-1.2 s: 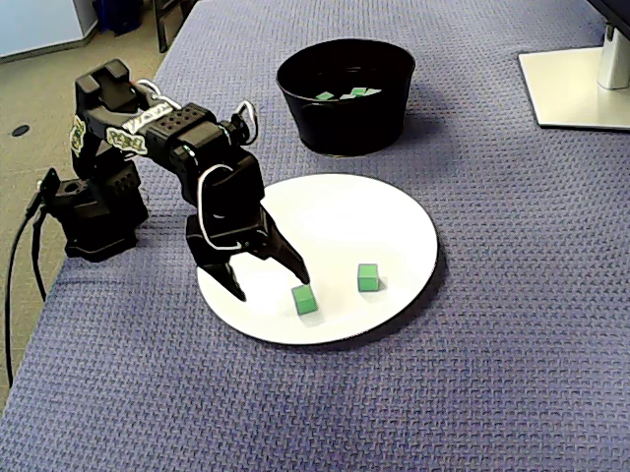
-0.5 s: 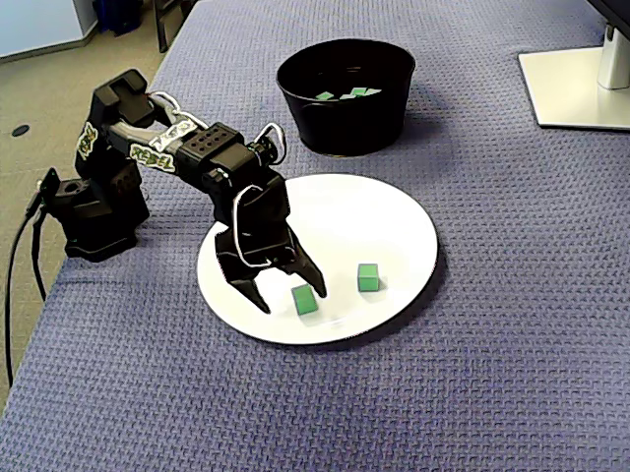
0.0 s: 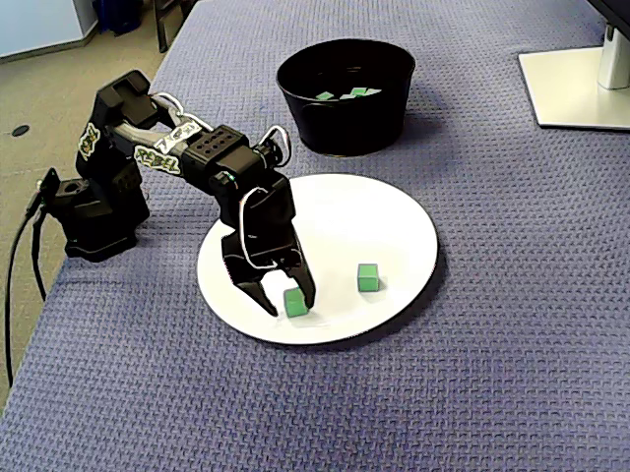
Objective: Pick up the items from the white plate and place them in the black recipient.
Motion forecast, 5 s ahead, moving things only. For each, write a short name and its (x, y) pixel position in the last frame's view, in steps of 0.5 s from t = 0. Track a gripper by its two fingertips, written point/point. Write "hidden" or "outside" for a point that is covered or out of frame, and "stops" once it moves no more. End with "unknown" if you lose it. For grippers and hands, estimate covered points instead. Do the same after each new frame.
green cube: (295, 302) (299, 197) (320, 106) (345, 39) hidden hidden hidden hidden hidden hidden hidden
green cube: (368, 277) (368, 277) (368, 277) (368, 277) (368, 277) (368, 277) (368, 277) (368, 277) (368, 279) (376, 226) hidden
gripper: (278, 319)/(292, 317) (285, 271)/(289, 270) outside (345, 67)/(348, 64) (349, 65)/(367, 30) (377, 232)/(390, 208) (379, 270)/(393, 244) (371, 296)/(386, 271) (372, 302)/(374, 299) (384, 244)/(386, 241) outside

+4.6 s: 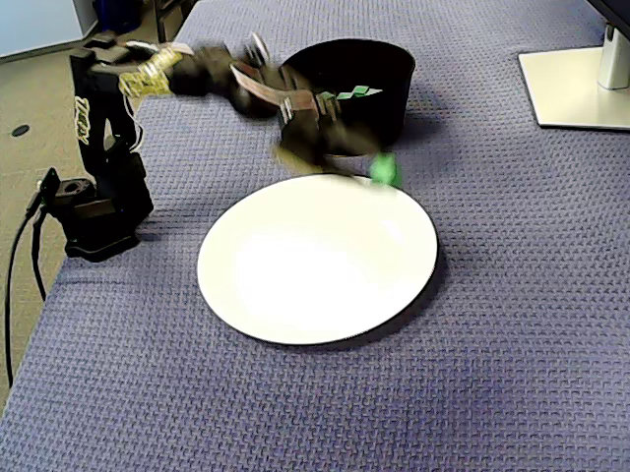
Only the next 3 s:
gripper: (385, 172)/(388, 168) outside (326, 93)/(339, 83) (312, 20)/outside (284, 136)/(286, 123) (214, 217)/(214, 215) (197, 222)/(199, 218)

